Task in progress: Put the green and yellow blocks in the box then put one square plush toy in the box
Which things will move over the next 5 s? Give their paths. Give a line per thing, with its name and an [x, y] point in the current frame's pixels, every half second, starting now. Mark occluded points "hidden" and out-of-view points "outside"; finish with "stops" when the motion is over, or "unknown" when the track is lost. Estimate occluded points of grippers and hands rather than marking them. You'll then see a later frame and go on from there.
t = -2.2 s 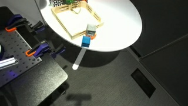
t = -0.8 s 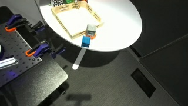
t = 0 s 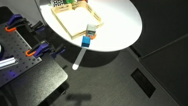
green block: [70, 1] [70, 1] [70, 1] [68, 1] [67, 2] [67, 2] [71, 1] [73, 2] [75, 6] [77, 11] [78, 13]

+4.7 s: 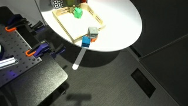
yellow block: [69, 2] [69, 2] [69, 2] [69, 2] [69, 2] [69, 2] [69, 1] [69, 2] [69, 2] [70, 2] [68, 7]

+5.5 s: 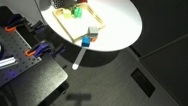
black and white patterned plush cube: [57, 4] [57, 4] [57, 4] [58, 4] [58, 3] [59, 3] [60, 2] [64, 0] [70, 2] [73, 8] [72, 14]

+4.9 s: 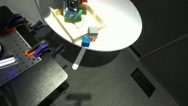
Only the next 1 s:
black and white patterned plush cube: [71, 9] [75, 26] [77, 28]

